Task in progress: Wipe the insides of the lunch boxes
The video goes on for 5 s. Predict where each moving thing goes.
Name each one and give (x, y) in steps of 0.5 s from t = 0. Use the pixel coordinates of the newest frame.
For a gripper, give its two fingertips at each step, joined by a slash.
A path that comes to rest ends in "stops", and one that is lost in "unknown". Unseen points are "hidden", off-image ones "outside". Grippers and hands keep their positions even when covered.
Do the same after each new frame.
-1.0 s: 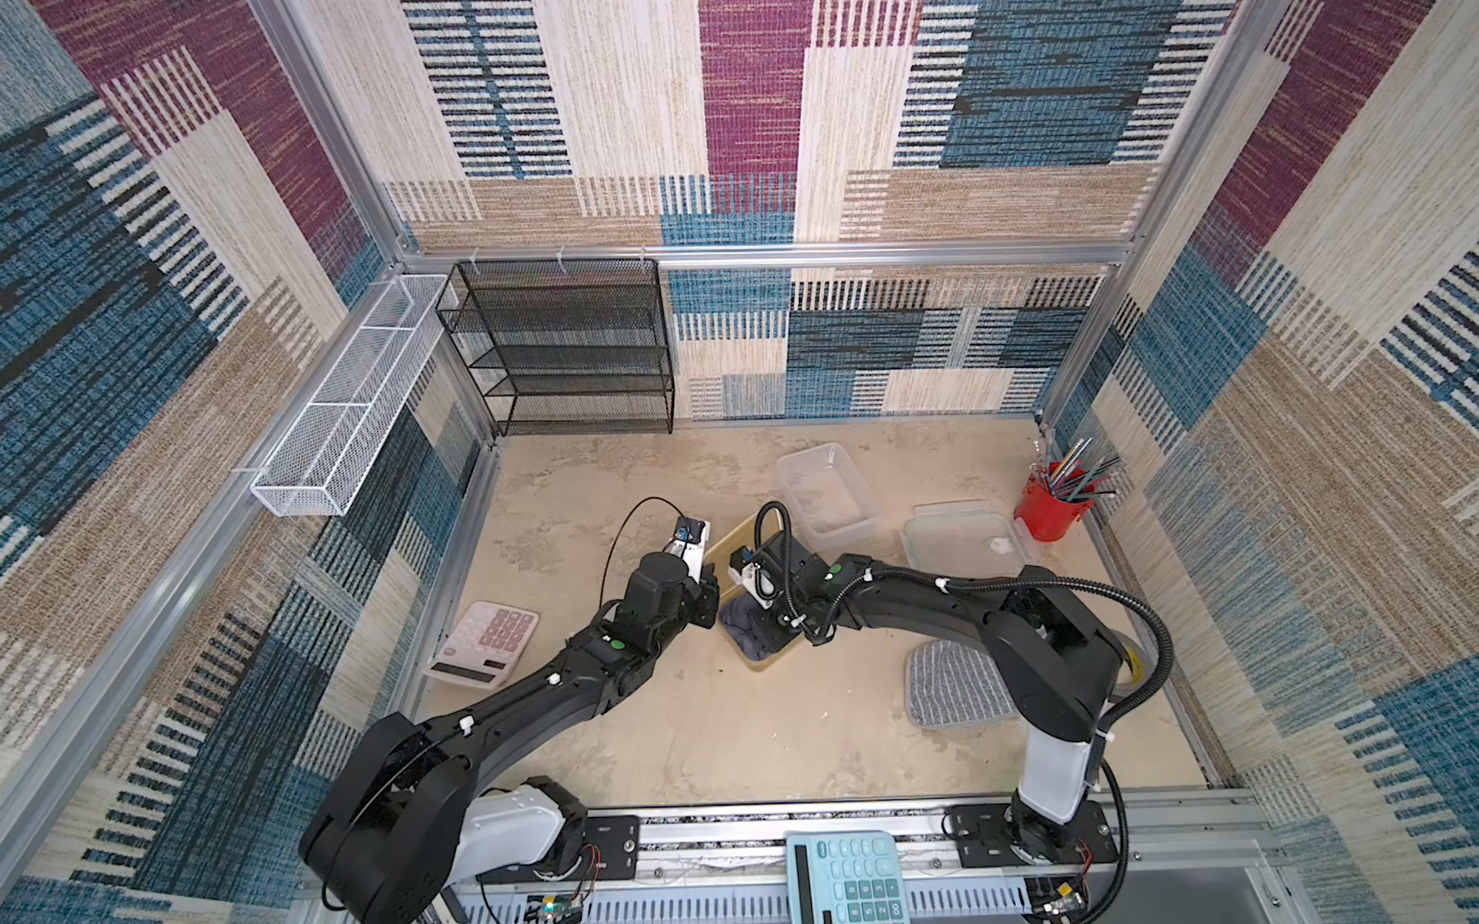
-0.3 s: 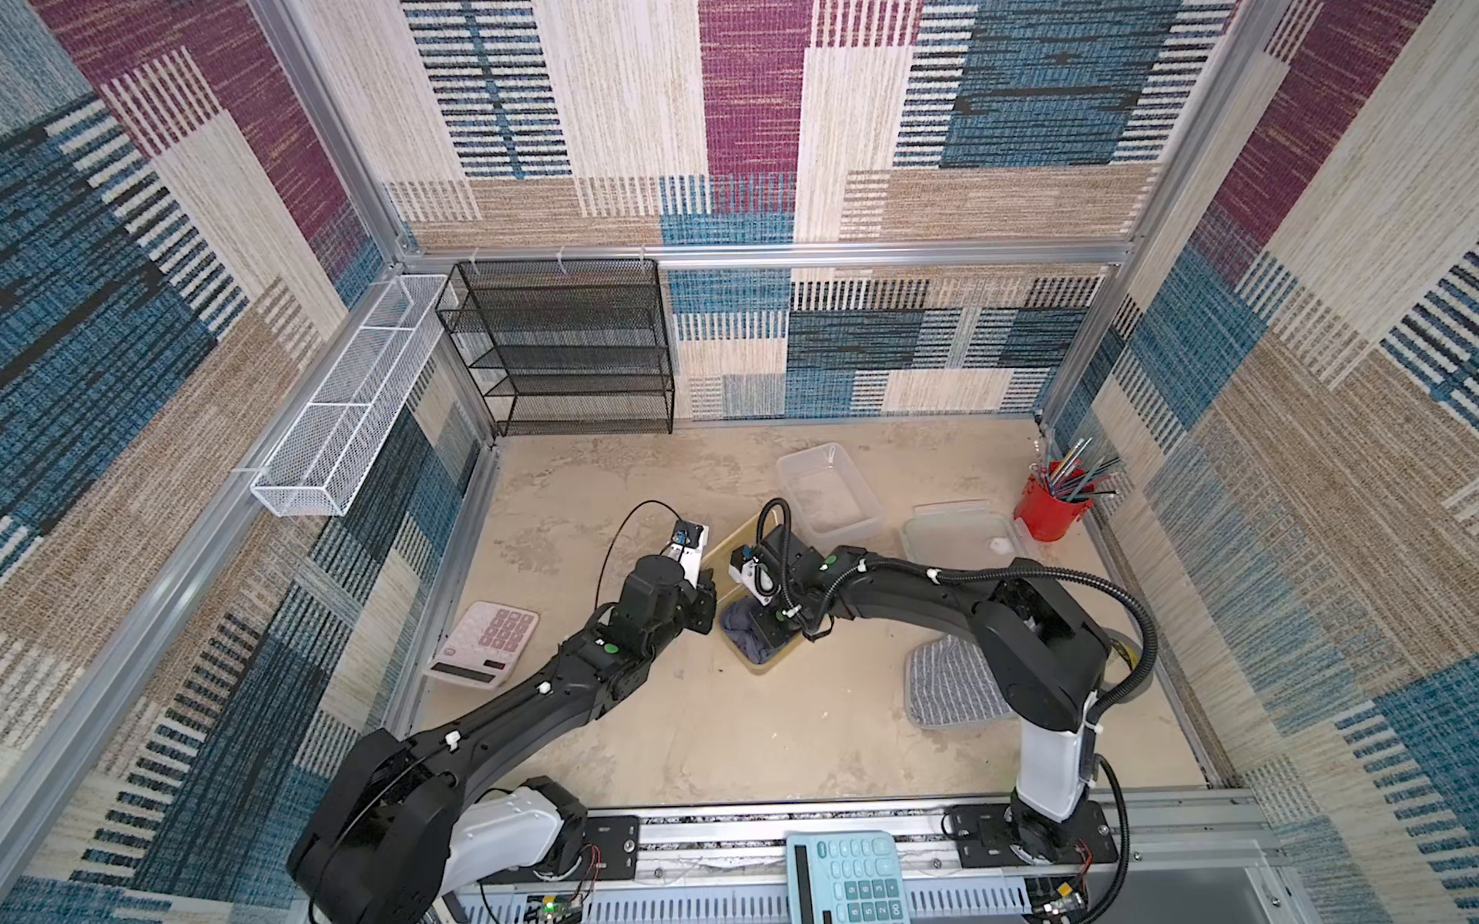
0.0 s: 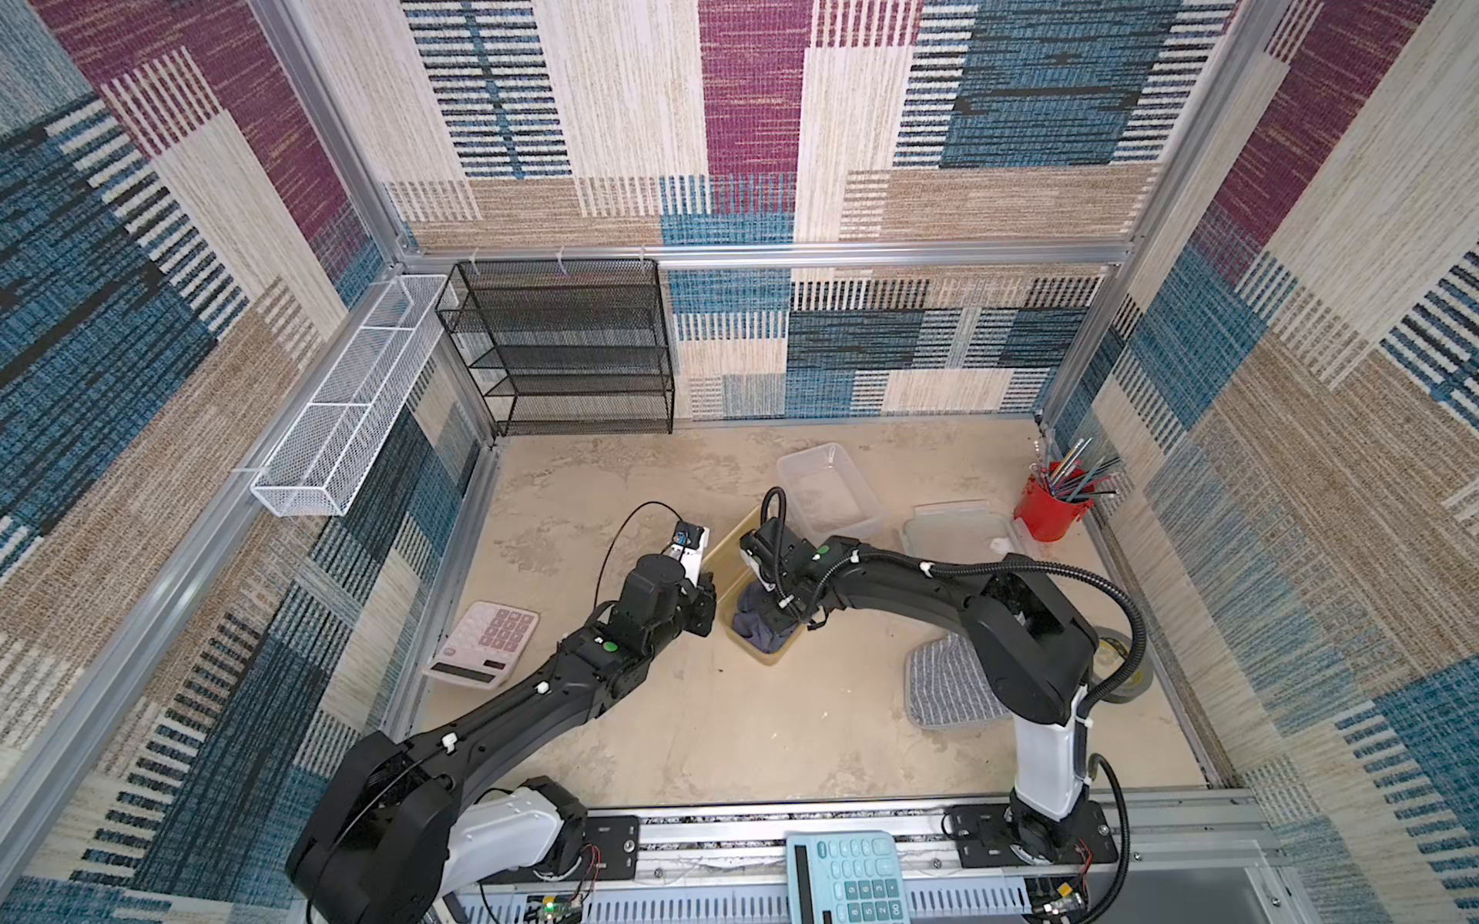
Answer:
yellow lunch box with hinged lid: (758, 587) (759, 575) (760, 570) (759, 575) (757, 575) (754, 571) (762, 582) (775, 600) (814, 581) (837, 566) (841, 564)
blue-grey cloth: (763, 612) (763, 593) (764, 587) (766, 598) (769, 596) (761, 589) (782, 573) (825, 551) (889, 540) (908, 550) (876, 558)
robot's left gripper: (703, 575)/(711, 578) (713, 577)/(720, 579) (710, 570)/(718, 572) (707, 568)/(715, 570) (703, 581)/(711, 583) (709, 580)/(717, 582) (700, 585)/(708, 587) (713, 590)/(721, 593) (756, 554)/(763, 558) (789, 532)/(796, 536) (781, 513)/(808, 528)
robot's right gripper: (778, 614)/(783, 610) (783, 581)/(790, 578) (741, 589)/(748, 586) (763, 613)/(769, 609) (788, 584)/(797, 577) (766, 581)/(777, 576) (747, 586)/(755, 582) (812, 553)/(823, 548) (906, 529)/(922, 526) (918, 545)/(932, 543) (908, 553)/(920, 551)

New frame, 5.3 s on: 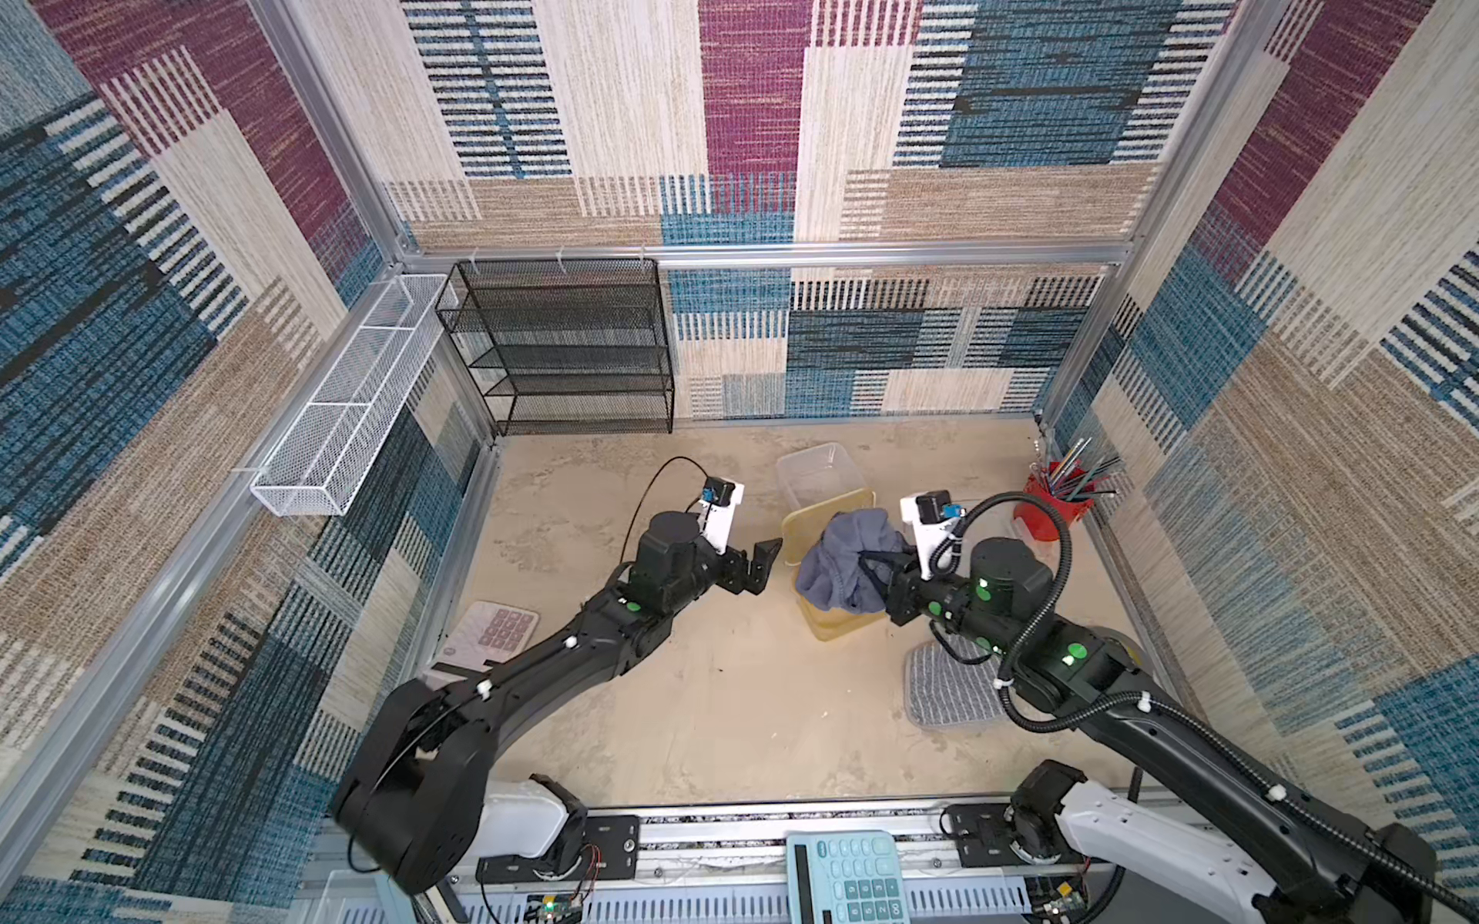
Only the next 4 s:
blue-grey cloth: (850, 561) (735, 615) (713, 629) stops
robot's left gripper: (726, 519)/(778, 541) (580, 597)/(641, 579) (572, 612)/(633, 591) (552, 589)/(614, 572) (554, 570)/(615, 566) (549, 556)/(607, 552) stops
robot's right gripper: (856, 556)/(864, 552) (721, 607)/(736, 598) (740, 594)/(791, 561) (936, 544)/(1003, 538) (949, 543)/(1011, 543) stops

